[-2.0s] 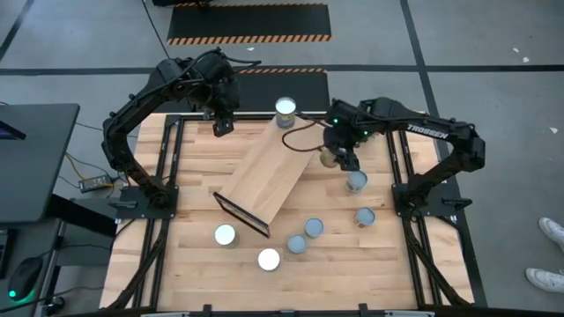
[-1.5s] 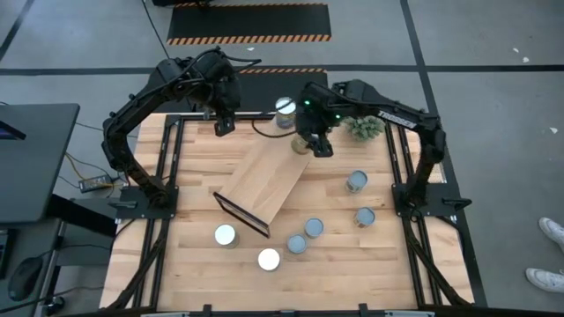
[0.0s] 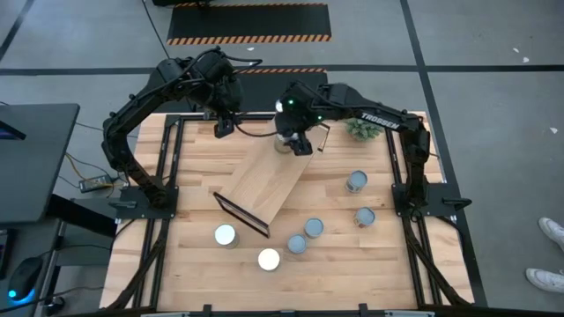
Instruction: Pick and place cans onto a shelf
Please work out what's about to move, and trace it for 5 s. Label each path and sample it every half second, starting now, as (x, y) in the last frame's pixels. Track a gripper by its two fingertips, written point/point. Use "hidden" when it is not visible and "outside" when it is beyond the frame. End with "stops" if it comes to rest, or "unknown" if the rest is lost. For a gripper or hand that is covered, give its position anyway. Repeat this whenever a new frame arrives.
robot's left gripper: (240, 112)/(241, 123) (240, 113)/(241, 123) (240, 113)/(241, 123) (240, 113)/(241, 123) (240, 113)/(241, 123) (243, 107)/(245, 118) (243, 107)/(245, 118) (242, 106)/(245, 116) (247, 114)/(249, 124) (258, 118)/(259, 125) (253, 126)/(254, 131)
robot's right gripper: (284, 146)/(280, 125) (285, 144)/(282, 124) (285, 144)/(281, 124) (282, 137)/(279, 117) (281, 129)/(279, 109) (305, 136)/(306, 117) (300, 138)/(301, 117) (292, 135)/(297, 116) (291, 138)/(296, 118) (292, 148)/(299, 128) (288, 148)/(295, 130)

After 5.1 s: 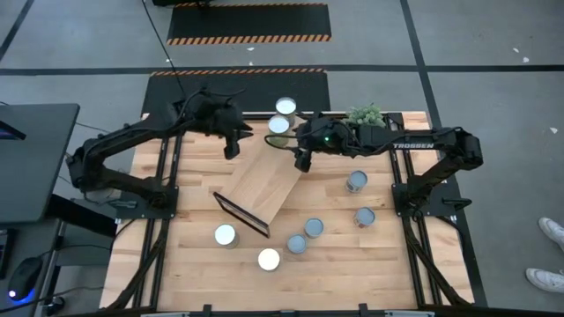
green-labelled can: (279, 131) (279, 131) (279, 131) (279, 131) (279, 131) (273, 127) stops
robot's left gripper: (252, 129)/(253, 133) (256, 136)/(257, 140) (257, 133)/(258, 139) (256, 134)/(258, 141) (257, 128)/(259, 137) (256, 121)/(259, 129) (248, 112)/(253, 120) (260, 108)/(265, 116) (260, 107)/(265, 115) (249, 105)/(254, 113) (243, 98)/(247, 107)
robot's right gripper: (287, 147)/(293, 131) (288, 146)/(293, 137) (289, 145)/(294, 136) (288, 147)/(293, 138) (288, 139)/(293, 130) (284, 132)/(290, 124) (287, 140)/(293, 131) (298, 138)/(304, 129) (301, 139)/(307, 130) (319, 162)/(324, 152) (338, 174)/(346, 160)

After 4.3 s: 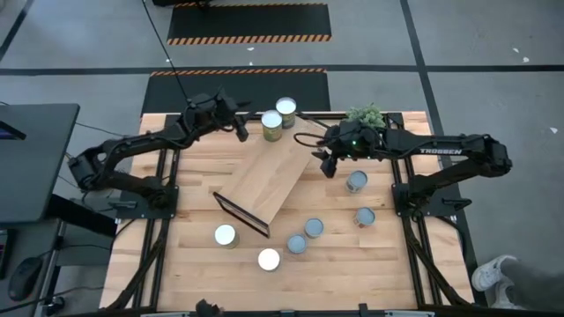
blue-grey can: (356, 182) (356, 182) (356, 182) (356, 182) (356, 178) (341, 155) (323, 136) (313, 134) (309, 133) stops
robot's left gripper: (253, 101)/(257, 110) (246, 101)/(250, 110) (241, 100)/(246, 109) (240, 105)/(244, 113) stops
robot's right gripper: (312, 154)/(317, 145) (330, 168)/(336, 156) (342, 179)/(353, 164) (348, 187)/(360, 174) (350, 189)/(358, 179) (342, 158)/(346, 144) (319, 143)/(319, 128) (314, 144)/(311, 128) (311, 143)/(308, 125) (305, 142)/(306, 122) (303, 127)/(310, 107)

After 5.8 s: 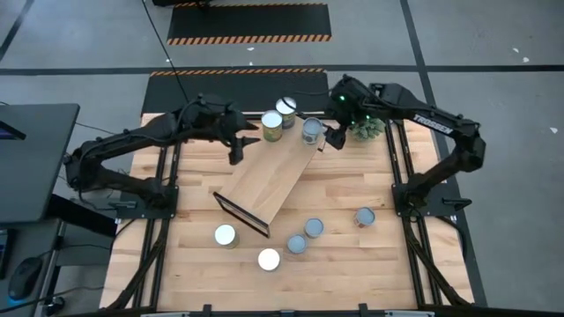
robot's left gripper: (259, 128)/(261, 139) (284, 128)/(286, 139) (295, 127)/(297, 138) (302, 127)/(304, 137) (306, 125)/(308, 135) (305, 127)/(307, 137) (306, 116)/(309, 126) (306, 121)/(310, 130) (306, 122)/(310, 130) (307, 125)/(311, 132) (309, 119)/(313, 127)
robot's right gripper: (323, 135)/(331, 119) (322, 140)/(330, 125) (319, 127)/(326, 112) (321, 126)/(329, 112) (314, 132)/(323, 119) (313, 131)/(323, 118) (317, 133)/(325, 120) (319, 129)/(328, 117) (308, 138)/(316, 124) (312, 126)/(321, 112) (314, 130)/(323, 117)

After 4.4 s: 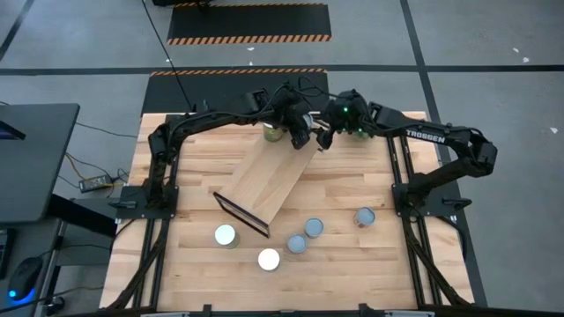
robot's left gripper: (306, 124)/(310, 131) (309, 123)/(314, 130) (305, 115)/(309, 122) (303, 123)/(307, 129) (304, 127)/(308, 134) (306, 124)/(310, 130) (305, 122)/(309, 129) (304, 120)/(309, 127) (305, 120)/(308, 128) (303, 116)/(307, 124) (296, 113)/(299, 122)
robot's right gripper: (311, 129)/(320, 115) (315, 127)/(324, 114) (309, 133)/(317, 120) (309, 133)/(317, 120) (310, 130)/(319, 116) (315, 134)/(323, 121) (310, 130)/(320, 117) (307, 140)/(315, 127) (306, 131)/(317, 118) (308, 135)/(318, 122) (313, 135)/(323, 122)

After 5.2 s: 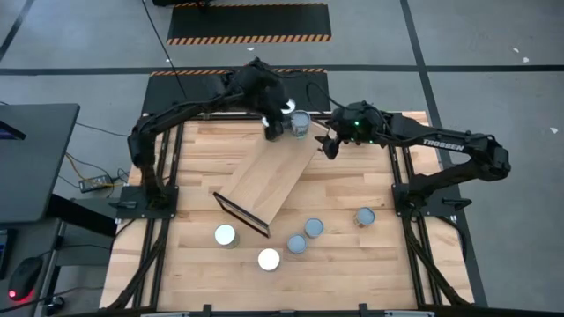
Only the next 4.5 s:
robot's left gripper: (289, 108)/(291, 118) (260, 124)/(261, 134) (242, 150)/(242, 159) (226, 173)/(227, 181) (209, 200)/(207, 207) (197, 229)/(192, 242) (206, 232)/(206, 249) (212, 234)/(217, 254) (221, 232)/(228, 252) (227, 227)/(237, 244)
robot's right gripper: (315, 138)/(325, 124) (319, 147)/(327, 133) (319, 176)/(324, 159) (321, 185)/(326, 169) (312, 188)/(320, 177) (315, 183)/(324, 174) (320, 192)/(327, 179) (318, 193)/(324, 179) stops

